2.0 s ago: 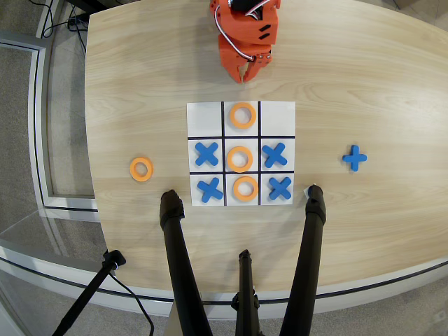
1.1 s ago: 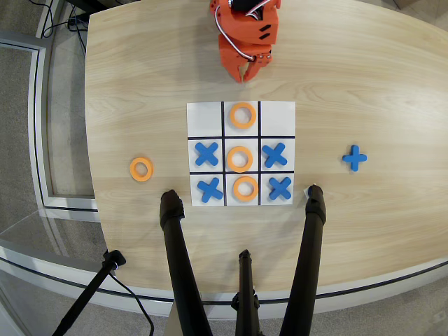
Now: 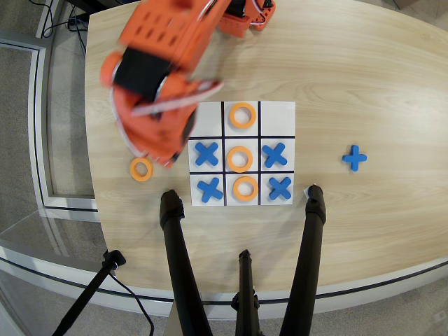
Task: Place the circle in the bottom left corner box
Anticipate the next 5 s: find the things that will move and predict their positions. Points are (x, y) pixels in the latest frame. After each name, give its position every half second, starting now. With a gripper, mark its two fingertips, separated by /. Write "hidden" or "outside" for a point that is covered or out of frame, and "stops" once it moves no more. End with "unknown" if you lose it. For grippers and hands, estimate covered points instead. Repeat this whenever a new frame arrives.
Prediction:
orange ring: (141, 169) (141, 169) (141, 169) hidden hidden hidden hidden hidden (138, 137) hidden (249, 113)
gripper: (163, 152)/(165, 154) (125, 177)/(140, 189) (135, 186)/(155, 200) (142, 178)/(161, 193) (148, 173)/(167, 186) (136, 172)/(153, 186) (148, 144)/(166, 157) (140, 164)/(146, 168) (145, 144)/(146, 145) (155, 170)/(157, 172) (238, 117)/(241, 118)

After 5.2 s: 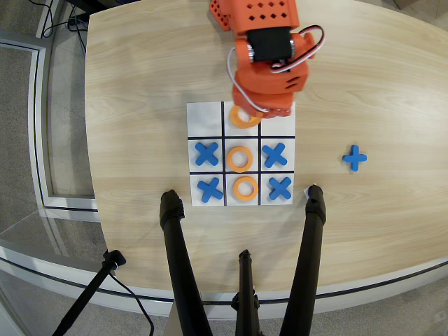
orange ring: (249, 113) (273, 110) (282, 112) (283, 114) (279, 117) (277, 118) stops
gripper: (259, 115)/(261, 115) (283, 110)/(286, 110) (291, 113)/(293, 113) (289, 114)/(291, 114) (287, 118)/(289, 118) (285, 119)/(287, 119) (284, 118)/(286, 118) (283, 117)/(286, 117) (285, 118)/(290, 118) (292, 121)/(298, 121) (255, 80)/(260, 79)

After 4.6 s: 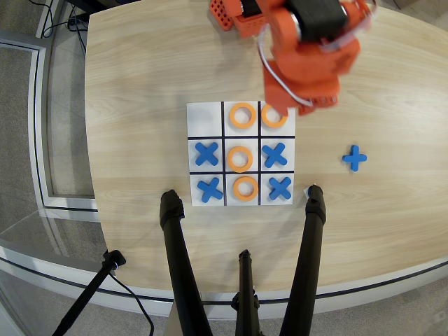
gripper: (288, 112)/(295, 112) (253, 80)/(258, 79) (239, 90)/(239, 90) (214, 72)/(214, 73) (178, 29)/(178, 29) (178, 16)/(178, 17) stops

